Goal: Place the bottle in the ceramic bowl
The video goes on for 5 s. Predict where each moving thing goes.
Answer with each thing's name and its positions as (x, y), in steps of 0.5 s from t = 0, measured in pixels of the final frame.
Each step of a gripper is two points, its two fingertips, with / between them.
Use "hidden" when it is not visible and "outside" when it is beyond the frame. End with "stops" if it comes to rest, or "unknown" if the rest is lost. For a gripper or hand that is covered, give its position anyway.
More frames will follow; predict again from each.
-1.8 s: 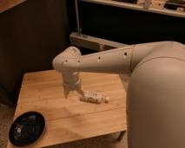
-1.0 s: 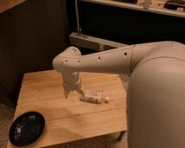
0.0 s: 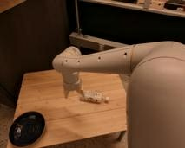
robot's right gripper: (65, 96)/(83, 94) (65, 96)/(83, 94) (72, 89)/(86, 80) (78, 84)/(89, 72) (81, 86)/(88, 74) (87, 90)/(89, 78) (87, 92)/(89, 80) (85, 95)/(89, 82) (87, 97)/(90, 84) (88, 99)/(91, 86) (88, 100)/(92, 87)

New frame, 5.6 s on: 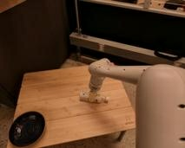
small plastic bottle with white label: (94, 97) (93, 99) (88, 98) (73, 94) (53, 87) (38, 88) (35, 89) (27, 95) (19, 104) (14, 116) (15, 123)
robot's right gripper: (89, 100)/(92, 88) (88, 102)/(91, 90) (86, 99)/(87, 94) (74, 94)/(75, 93) (54, 87)/(54, 85) (32, 89)/(31, 87) (32, 89)/(31, 87) (29, 90)/(28, 88) (16, 102)/(16, 101) (7, 117)/(6, 113) (7, 129)/(4, 116)

